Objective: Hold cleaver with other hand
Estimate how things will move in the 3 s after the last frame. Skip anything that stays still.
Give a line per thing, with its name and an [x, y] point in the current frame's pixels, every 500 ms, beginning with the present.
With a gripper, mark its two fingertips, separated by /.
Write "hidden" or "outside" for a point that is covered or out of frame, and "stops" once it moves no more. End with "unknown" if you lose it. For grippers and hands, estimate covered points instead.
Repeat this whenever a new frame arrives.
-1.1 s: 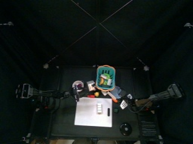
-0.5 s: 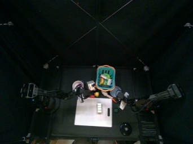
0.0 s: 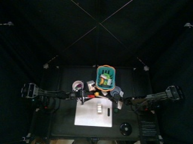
toy cleaver with orange handle: [104, 98] [102, 99] [101, 100] [101, 100] stops
robot's left gripper: [92, 94]/[92, 101] [93, 96]/[93, 103] [95, 98]/[94, 104] [95, 99]/[94, 103] [95, 100]/[94, 103] [95, 101]/[94, 104] [95, 102]/[95, 105]

